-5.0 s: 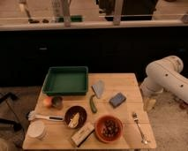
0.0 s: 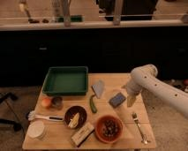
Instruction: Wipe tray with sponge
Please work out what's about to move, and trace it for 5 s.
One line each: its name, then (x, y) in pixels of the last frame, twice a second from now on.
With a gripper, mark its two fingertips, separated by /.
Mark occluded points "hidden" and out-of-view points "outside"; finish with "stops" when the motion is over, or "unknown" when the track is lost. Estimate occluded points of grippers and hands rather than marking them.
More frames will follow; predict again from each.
robot's right gripper: (129, 108)/(122, 90) (128, 108)/(122, 91) (127, 109)/(121, 92) (127, 110)/(121, 93) (126, 111)/(121, 94) (126, 111)/(119, 94) (125, 110)/(116, 94) (126, 109)/(116, 95) (125, 109)/(114, 96) (123, 108)/(115, 98) (120, 104)/(119, 102)

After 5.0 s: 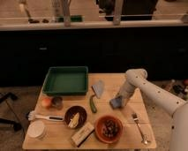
blue-gray sponge: (118, 102) (114, 100) (109, 98) (105, 96) (101, 95) (97, 93) (92, 91) (88, 89) (84, 87) (79, 85) (75, 83)
robot's right gripper: (120, 104)/(119, 102) (121, 103)/(120, 102) (119, 101)/(118, 100) (114, 97)/(113, 96) (109, 95)/(108, 94) (104, 93)/(104, 92) (100, 92)/(99, 91) (94, 89)/(93, 88) (87, 87)/(86, 86) (82, 85)/(81, 84) (78, 84)/(77, 83)

